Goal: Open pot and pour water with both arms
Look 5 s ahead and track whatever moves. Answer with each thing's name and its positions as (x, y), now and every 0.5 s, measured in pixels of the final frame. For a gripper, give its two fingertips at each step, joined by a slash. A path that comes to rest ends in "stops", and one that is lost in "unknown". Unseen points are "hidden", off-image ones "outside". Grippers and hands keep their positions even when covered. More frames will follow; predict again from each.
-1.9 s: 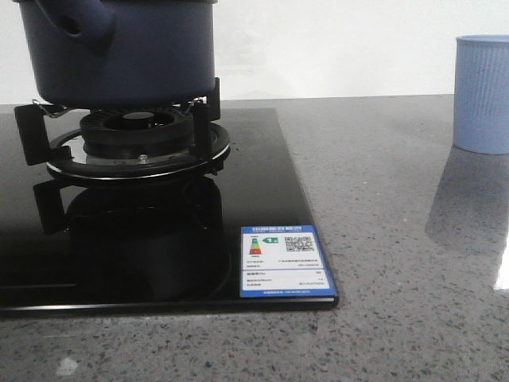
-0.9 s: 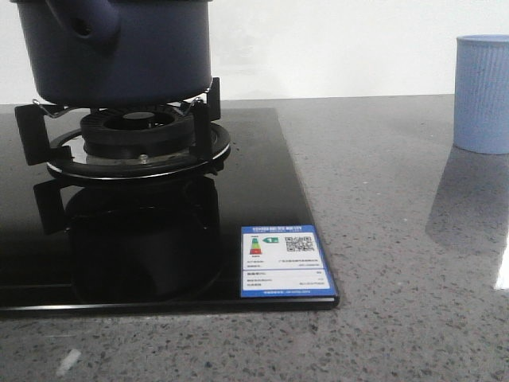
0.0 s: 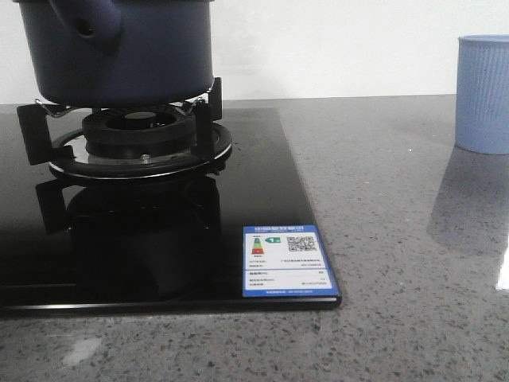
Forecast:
light blue ribbed cup: (485, 95) (486, 94) (487, 94) (488, 94) (493, 93) (493, 74) (424, 45) (337, 15) hidden hidden hidden
right gripper: outside outside outside (456, 86)/(501, 80) (461, 90)/(502, 85) (464, 73)/(504, 69) outside outside outside outside outside

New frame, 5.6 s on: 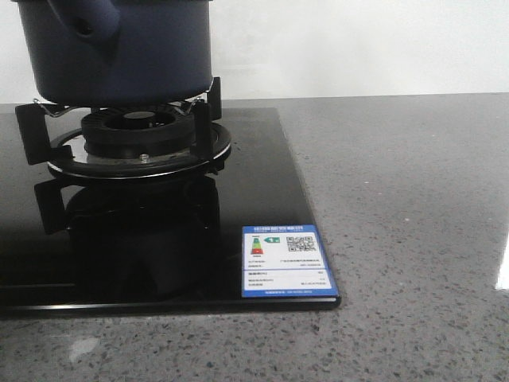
light blue ribbed cup: hidden hidden hidden hidden hidden hidden hidden (502, 65) (499, 75) (498, 88) (498, 92)
right gripper: outside outside outside outside outside outside outside (491, 68)/(507, 65) (487, 83)/(507, 79) (486, 99)/(507, 93) (486, 104)/(507, 98)

